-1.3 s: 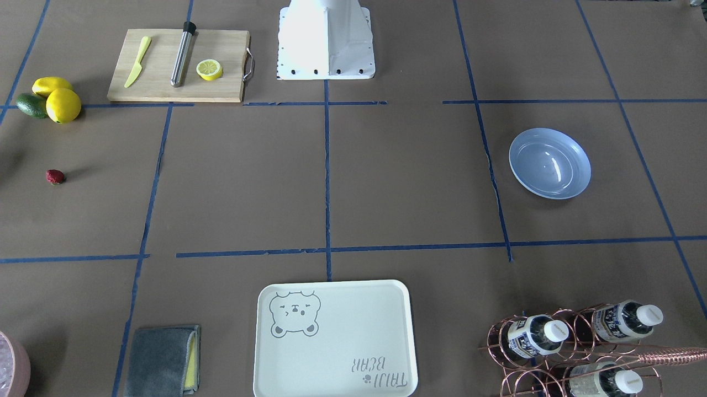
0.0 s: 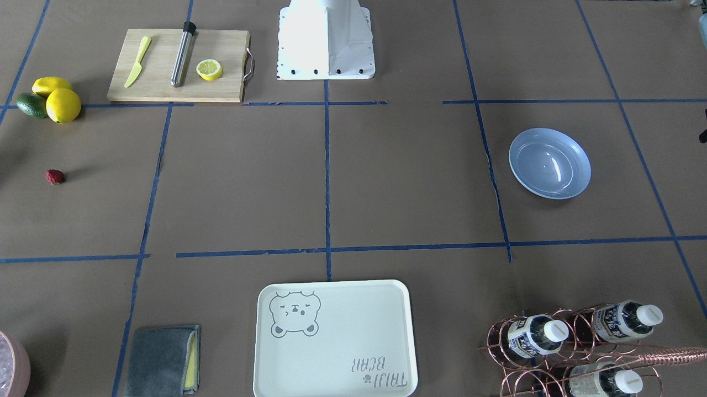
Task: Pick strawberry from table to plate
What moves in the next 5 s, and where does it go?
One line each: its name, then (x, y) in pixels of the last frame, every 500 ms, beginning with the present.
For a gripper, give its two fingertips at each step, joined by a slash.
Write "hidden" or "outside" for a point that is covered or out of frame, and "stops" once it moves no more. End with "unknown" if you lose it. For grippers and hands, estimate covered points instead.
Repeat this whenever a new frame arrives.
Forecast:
light blue plate: (549, 163) (549, 163) (549, 163) (549, 163) (544, 163) (525, 162) (454, 163) (382, 164) (351, 165) (341, 165) (333, 165)
robot's left gripper: outside/(705, 143) outside/(700, 154) (674, 176)/(633, 157) (620, 174)/(592, 167) (590, 171)/(570, 166) (569, 167)/(566, 166) (521, 165)/(519, 164) (406, 178)/(404, 177) (366, 175)/(364, 174) (378, 182)/(365, 177) (490, 202)/(450, 184)

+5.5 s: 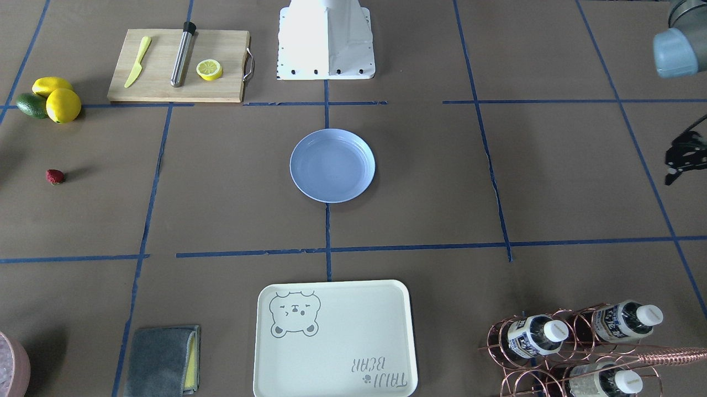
red strawberry: (55, 176) (55, 176) (55, 176) (55, 176) (55, 176) (57, 176) (62, 175) (129, 172) (215, 168) (301, 164) (330, 164)
robot's left gripper: outside/(668, 185) outside outside outside stops
robot's right gripper: outside (68, 148)/(17, 158) (105, 157)/(61, 164) (78, 159)/(35, 167) (76, 164)/(36, 174) (67, 171)/(49, 175) (73, 169)/(61, 172) (156, 174)/(143, 176) (272, 156)/(260, 157) (331, 161)/(320, 161) (338, 163)/(328, 163)

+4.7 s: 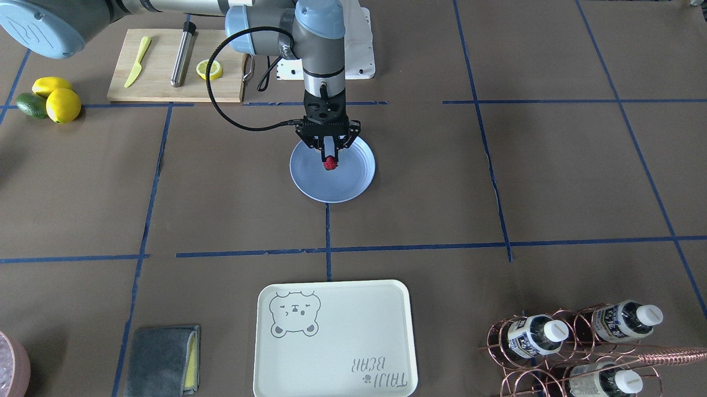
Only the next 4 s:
robot's right gripper: (336, 161)/(326, 161) (337, 165)/(327, 164) (340, 163)/(327, 162) (344, 160)/(308, 161) (219, 194)/(171, 200) (14, 190)/outside outside outside outside

